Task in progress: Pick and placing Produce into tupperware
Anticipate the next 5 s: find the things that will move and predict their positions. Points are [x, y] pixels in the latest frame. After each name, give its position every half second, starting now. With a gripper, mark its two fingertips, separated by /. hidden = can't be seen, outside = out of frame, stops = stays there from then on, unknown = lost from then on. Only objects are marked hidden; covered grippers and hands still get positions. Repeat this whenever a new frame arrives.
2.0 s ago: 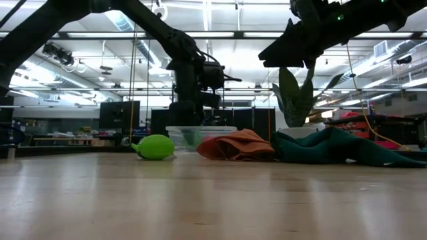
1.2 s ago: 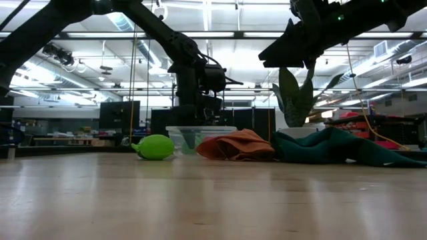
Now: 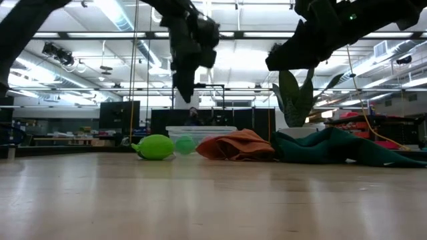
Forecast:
robot's left gripper: [188, 103]/[190, 96] [165, 95]/[169, 88] [136, 110]/[136, 104] [138, 121]/[138, 118] [134, 123]/[144, 118] [134, 126]/[143, 120] [146, 130]/[154, 125] [145, 140]/[152, 136] [144, 140]/[153, 136] [145, 140]/[150, 135] [147, 140]/[145, 137]
robot's right gripper: [266, 63]/[267, 68] [280, 51]/[280, 56] [274, 45]/[272, 49] [244, 55]/[247, 58] [242, 54]/[247, 57] [243, 56]/[246, 57] [243, 55]/[246, 57] [241, 53]/[245, 56] stops

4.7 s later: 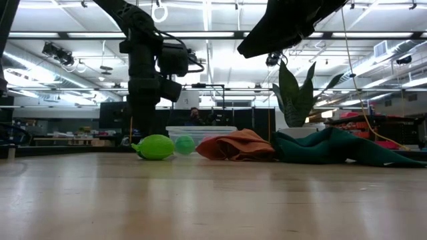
dark green pepper: [149, 148] [149, 148] [149, 148] [149, 148] [149, 148] [149, 148] [149, 148] [148, 145] [144, 133] [146, 110] [165, 96]
bright green lemon with stem: [155, 147] [159, 147] [162, 147] stops
robot's left gripper: [145, 140]/[145, 136] [145, 144]/[143, 141] [146, 148]/[145, 146] [150, 148]/[149, 146] [149, 148]/[149, 146] [147, 152]/[147, 150] [144, 157]/[144, 155] [144, 155]/[144, 154] [141, 144]/[140, 141] [136, 116]/[136, 111] [162, 106]/[165, 99]

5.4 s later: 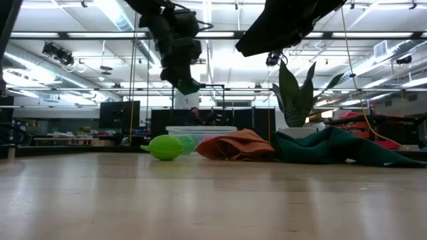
dark green pepper: [187, 85] [191, 97] [194, 108] [196, 119] [195, 128] [194, 137] [195, 142] stops
robot's left gripper: [186, 94]/[191, 87] [192, 105]/[196, 100] [193, 111]/[197, 107] [192, 125]/[196, 122] [193, 130]/[197, 128] [193, 137]/[197, 136] [192, 142]/[196, 142] [191, 142]/[195, 142] [192, 142]/[196, 142] [192, 142]/[197, 142] [190, 139]/[195, 138]
robot's right gripper: [239, 49]/[242, 53] [239, 53]/[244, 55] [242, 61]/[249, 58] [243, 64]/[250, 61] stops

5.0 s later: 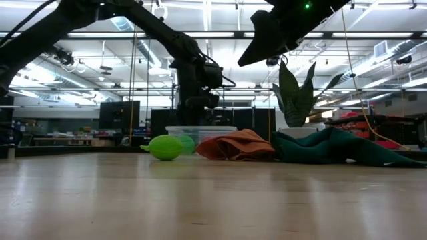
robot's left gripper: [190, 139]/[195, 138] [182, 118]/[186, 115] [176, 110]/[178, 106] [176, 97]/[181, 91] [170, 108]/[178, 102] [151, 113]/[161, 107] [158, 122]/[168, 116] [162, 125]/[172, 120] [157, 135]/[167, 130] [158, 145]/[170, 142] [157, 158]/[169, 158]
robot's right gripper: [240, 65]/[247, 63] [241, 63]/[246, 61] [255, 56]/[257, 55] [269, 54]/[269, 54] [275, 62]/[275, 60] [275, 64]/[275, 62] [270, 70]/[268, 66] [254, 88]/[253, 83] [251, 83]/[251, 78] [250, 81]/[250, 77] [249, 79]/[249, 76]

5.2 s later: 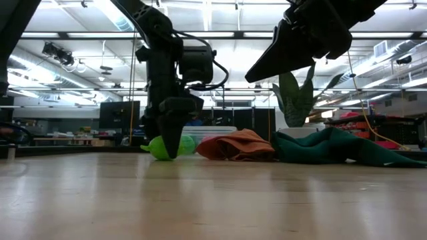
bright green lemon with stem: [165, 147] [166, 147] [169, 116] [189, 99] [187, 101] [187, 101] [202, 113] [202, 124] [202, 135] [204, 143] [206, 145]
robot's left gripper: [159, 159]/[170, 159] [157, 157]/[166, 157] [161, 125]/[169, 120] [183, 108]/[193, 101] [181, 109]/[191, 103] [182, 110]/[191, 104] [196, 118]/[204, 114] [196, 129]/[203, 127] [197, 134]/[204, 133] [197, 134]/[205, 132] [199, 116]/[207, 112]
robot's right gripper: [248, 78]/[249, 76] [248, 78]/[249, 76] [248, 79]/[249, 76] [248, 79]/[249, 76] [239, 67]/[241, 62] [244, 74]/[247, 68] [243, 76]/[247, 69] [240, 80]/[244, 74] [239, 79]/[243, 73] [239, 80]/[243, 74] [250, 68]/[255, 64]

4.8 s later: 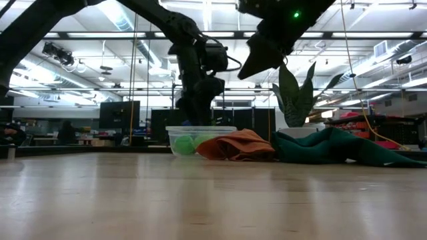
robot's left gripper: [197, 130]/[205, 127] [208, 87]/[214, 80] [197, 74]/[203, 62] [167, 46]/[167, 38] [141, 43]/[141, 42] [128, 33]/[128, 33] [124, 34]/[123, 33] [119, 30]/[119, 30] [117, 37]/[117, 35] [118, 39]/[117, 37] [118, 44]/[118, 44]
robot's right gripper: [240, 77]/[245, 72] [274, 61]/[279, 57] [304, 43]/[308, 44] [336, 37]/[337, 38] [340, 34]/[340, 34] [339, 33]/[339, 33] [339, 33]/[339, 33] [340, 32]/[340, 32] [345, 24]/[345, 24] [340, 18]/[340, 18] [328, 26]/[328, 26]

